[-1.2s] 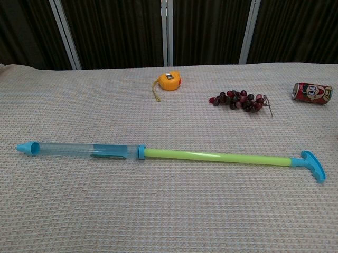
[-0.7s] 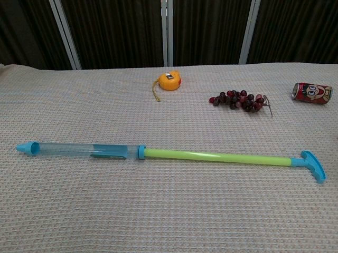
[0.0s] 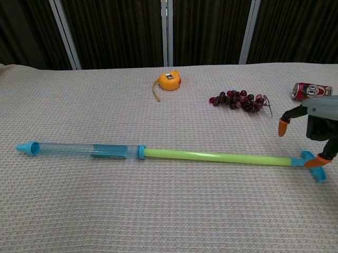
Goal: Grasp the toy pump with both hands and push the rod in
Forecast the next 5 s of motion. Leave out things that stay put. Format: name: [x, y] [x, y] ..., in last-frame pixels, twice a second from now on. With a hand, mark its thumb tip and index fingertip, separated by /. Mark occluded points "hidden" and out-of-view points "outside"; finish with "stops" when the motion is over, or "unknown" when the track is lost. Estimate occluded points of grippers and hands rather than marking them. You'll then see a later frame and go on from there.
blue and green toy pump: [172, 154] [172, 154] [172, 154] [173, 155] [174, 156] [175, 156] [175, 155] [177, 151] [178, 143] [178, 140] [176, 139]
left robot hand: outside outside outside outside [11, 124]/[21, 97] [39, 165]/[56, 140] [47, 164]/[58, 144] [54, 156]/[59, 142] [63, 149]/[67, 135] [85, 147]/[88, 132] [103, 146]/[106, 132]
right robot hand: [305, 166]/[281, 136] [291, 172]/[278, 154] [291, 171]/[283, 157] [290, 167]/[287, 157] [292, 166]/[288, 156] [293, 163]/[289, 154] [293, 161]/[290, 151] [293, 156]/[289, 146] [283, 151]/[279, 141] [262, 148]/[258, 138] [243, 147]/[240, 138]

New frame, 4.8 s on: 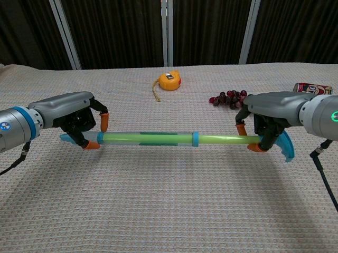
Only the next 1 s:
blue and green toy pump: [177, 139] [174, 140] [167, 145]
left robot hand: [100, 147]/[104, 132] [107, 146]/[110, 132] [104, 143]/[114, 123]
right robot hand: [247, 147]/[244, 137] [234, 148]/[232, 139] [235, 154]/[217, 118]

